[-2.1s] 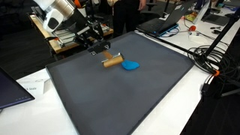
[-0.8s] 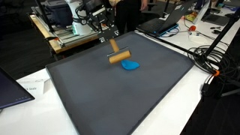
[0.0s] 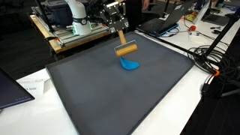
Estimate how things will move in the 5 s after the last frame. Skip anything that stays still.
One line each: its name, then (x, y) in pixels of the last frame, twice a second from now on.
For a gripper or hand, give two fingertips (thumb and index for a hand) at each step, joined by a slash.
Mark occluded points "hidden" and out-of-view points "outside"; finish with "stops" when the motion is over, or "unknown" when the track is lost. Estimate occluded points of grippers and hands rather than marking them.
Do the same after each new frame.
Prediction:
wooden hand roller: (125, 47) (127, 45) (127, 45) (135, 38) (136, 34) (134, 31) (133, 31) (136, 33) (142, 36) (148, 40) (146, 44)
gripper: (116, 29)/(123, 26) (118, 27)/(125, 24) (118, 27)/(125, 25) (127, 19)/(133, 18) (130, 16)/(135, 16) (131, 12)/(135, 14) (133, 10)/(136, 12) (137, 13)/(140, 15) (142, 18)/(145, 19) (150, 21)/(153, 21) (152, 24)/(156, 23)

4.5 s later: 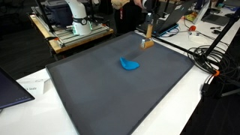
wooden hand roller: (148, 40) (146, 43) (144, 47) (140, 51) (134, 57) (131, 60) (130, 61) (130, 61) stops
gripper: (150, 21)/(153, 21) (152, 24)/(156, 23) (148, 27)/(154, 26) (141, 33)/(148, 31) (133, 41)/(139, 40) (131, 45)/(137, 43) (129, 46)/(135, 44) (128, 46)/(134, 44) stops

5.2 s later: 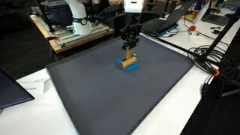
wooden hand roller: (128, 60) (123, 58) (118, 56) (113, 55) (107, 55) (119, 47) (132, 54) (129, 60) (122, 59) (118, 54) (117, 59)
gripper: (127, 46)/(132, 44) (127, 45)/(132, 43) (120, 45)/(125, 43) (116, 44)/(121, 43) (108, 43)/(114, 42) (113, 34)/(121, 32) (124, 39)/(133, 37) (126, 44)/(135, 43) (119, 41)/(127, 42) (117, 36)/(126, 37) (109, 45)/(118, 46)

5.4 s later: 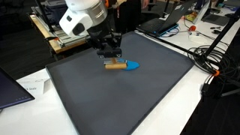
wooden hand roller: (115, 65) (113, 67) (113, 65) (113, 63) (113, 64) (109, 64) (108, 59) (110, 51) (121, 43) (121, 44) (124, 46)
gripper: (105, 53)/(114, 53) (101, 59)/(110, 56) (96, 60)/(104, 56) (95, 57)/(102, 52) (95, 58)/(101, 53) (91, 56)/(97, 52) (93, 48)/(99, 43) (97, 36)/(104, 32) (109, 27)/(116, 23) (110, 27)/(117, 24) (115, 29)/(122, 26)

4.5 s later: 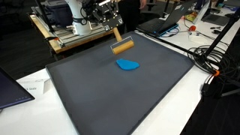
wooden hand roller: (121, 44) (124, 46) (122, 50) (124, 46) (131, 37) (133, 28) (135, 31) (134, 40) (133, 43) stops
human hand on the right: (140, 7)/(141, 9) (141, 7)/(142, 9) (141, 7)/(142, 9) (142, 8)/(143, 10) (143, 8)/(144, 10) stops
gripper: (110, 27)/(117, 24) (115, 29)/(122, 27) (115, 35)/(120, 34) (116, 31)/(122, 30) (124, 20)/(129, 20) (129, 8)/(134, 10) (134, 11)/(138, 14) (134, 21)/(138, 23) (134, 24)/(139, 26) (131, 30)/(135, 30) (131, 26)/(135, 26)

